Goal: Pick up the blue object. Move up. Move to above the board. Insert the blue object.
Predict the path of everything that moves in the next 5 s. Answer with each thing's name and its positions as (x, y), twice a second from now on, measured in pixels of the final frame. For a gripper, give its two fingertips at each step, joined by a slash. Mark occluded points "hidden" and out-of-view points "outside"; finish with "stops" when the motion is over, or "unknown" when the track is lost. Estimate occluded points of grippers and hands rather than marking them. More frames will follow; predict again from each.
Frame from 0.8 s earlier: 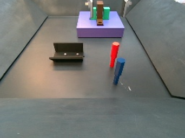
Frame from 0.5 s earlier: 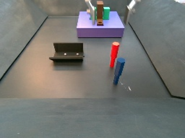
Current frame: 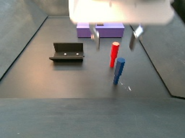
blue hexagonal peg: (119, 71) (119, 71) (119, 71) (119, 71) (119, 71) (123, 72) (126, 72) (129, 70) (135, 54) (147, 21) (137, 4)
gripper: (98, 49)/(129, 50) (106, 60)/(136, 61) (106, 63)/(135, 64) (109, 66)/(138, 67) (109, 69)/(138, 70) (117, 69)/(130, 70) (119, 70)/(132, 70) (121, 70)/(134, 70) (124, 58)/(139, 59) (137, 13)/(157, 13) outside

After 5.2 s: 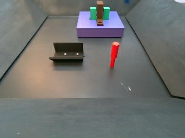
blue hexagonal peg: (127, 1) hidden hidden hidden hidden (99, 1) (99, 3) (98, 5) (98, 6) stops
gripper: outside outside outside outside outside outside outside (95, 2)/(101, 3) (95, 5)/(101, 5) stops

